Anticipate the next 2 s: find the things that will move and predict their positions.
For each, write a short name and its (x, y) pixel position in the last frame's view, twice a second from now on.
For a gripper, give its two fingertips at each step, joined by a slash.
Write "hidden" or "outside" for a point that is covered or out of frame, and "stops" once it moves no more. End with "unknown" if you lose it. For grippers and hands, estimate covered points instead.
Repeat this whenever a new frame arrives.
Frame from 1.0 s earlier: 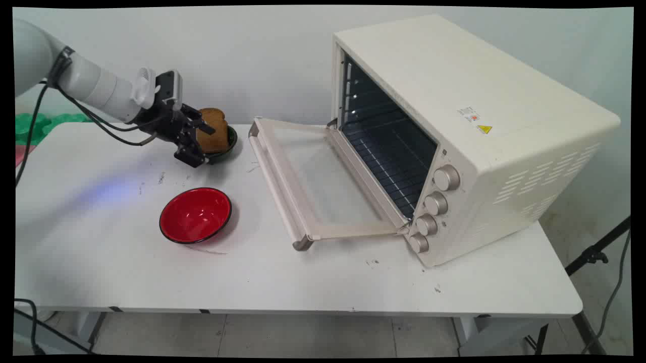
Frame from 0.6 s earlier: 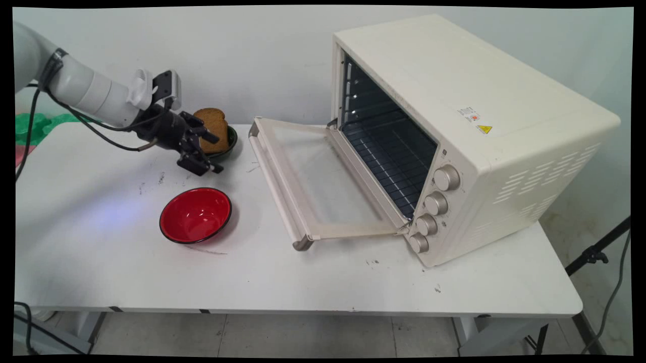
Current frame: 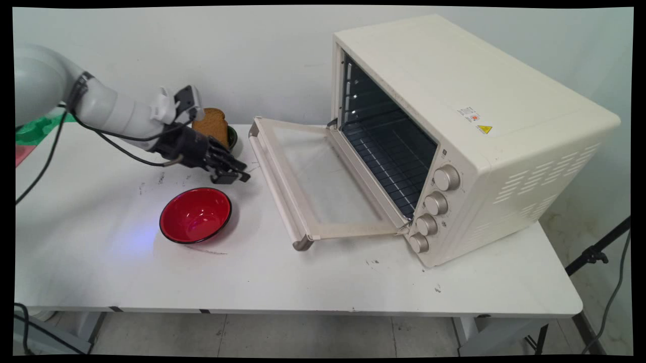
glass oven door: (321, 179) (321, 179) (325, 172) (335, 160) (356, 145)
black robot gripper: (246, 166)/(248, 178) (265, 175)/(267, 182) (285, 168)/(287, 173) (299, 142)/(299, 147) (308, 119)/(307, 125)

